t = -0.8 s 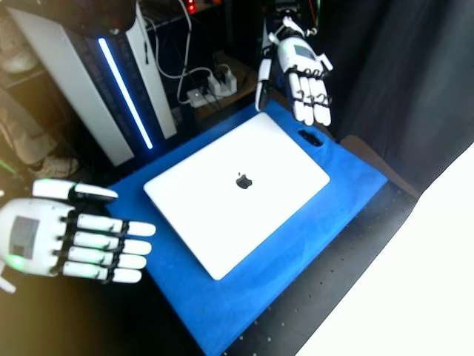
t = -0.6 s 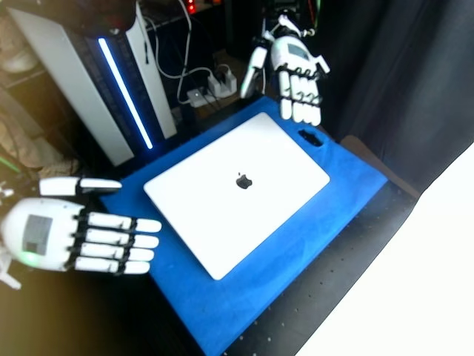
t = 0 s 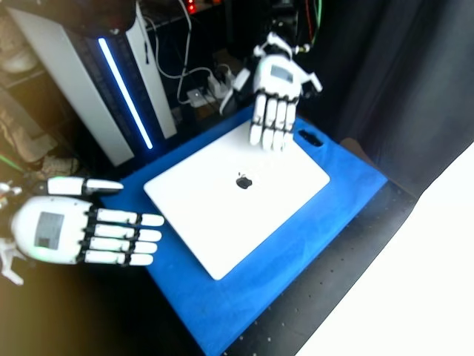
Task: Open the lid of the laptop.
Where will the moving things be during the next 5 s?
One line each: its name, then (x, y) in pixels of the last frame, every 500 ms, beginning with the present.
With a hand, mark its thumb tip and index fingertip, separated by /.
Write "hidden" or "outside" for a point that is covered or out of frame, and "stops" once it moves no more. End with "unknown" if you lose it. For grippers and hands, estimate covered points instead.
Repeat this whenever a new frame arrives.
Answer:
silver laptop: (237, 191) (237, 191) (237, 191) (238, 190) (238, 190) (238, 189) (239, 187) (240, 186) (243, 184) stops
left robot hand: (123, 186)/(164, 220) (122, 183)/(163, 216) (123, 184)/(163, 214) (127, 182)/(160, 204) (129, 185)/(160, 200) (128, 186)/(161, 198) (130, 181)/(163, 194) (132, 178)/(166, 191) (136, 175)/(171, 187) stops
right robot hand: (221, 113)/(254, 144) (220, 125)/(248, 160) (224, 129)/(251, 161) (226, 128)/(252, 159) (225, 127)/(252, 158) (225, 122)/(252, 153) (226, 121)/(255, 152) (226, 127)/(256, 162) (222, 131)/(257, 167) (220, 133)/(255, 171) (219, 135)/(252, 177)

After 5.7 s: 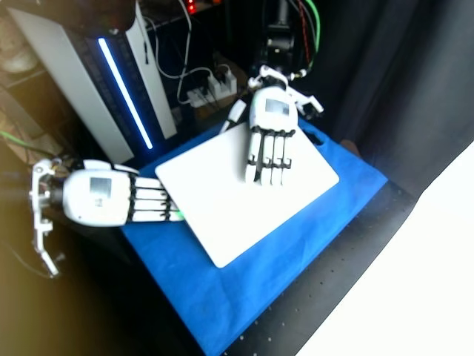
silver laptop: (246, 182) (254, 183) (259, 184) (261, 186) (261, 187) (267, 190) (274, 199) (274, 200) (275, 202) (278, 201) (282, 200)
left robot hand: (139, 173)/(175, 185) (142, 171)/(179, 184) (143, 170)/(181, 183) (150, 169)/(190, 182) (168, 168)/(207, 179) (173, 168)/(212, 178) (173, 168)/(214, 177) (173, 168)/(217, 177) (172, 169)/(218, 178) (167, 167)/(214, 181) (161, 165)/(210, 184)
right robot hand: (218, 137)/(249, 184) (227, 132)/(269, 178) (231, 131)/(280, 177) (227, 136)/(276, 186) (229, 135)/(279, 179) (251, 139)/(317, 205) (268, 161)/(370, 256) (284, 195)/(405, 287) (296, 214)/(429, 297) (291, 174)/(414, 221) (287, 135)/(398, 144)

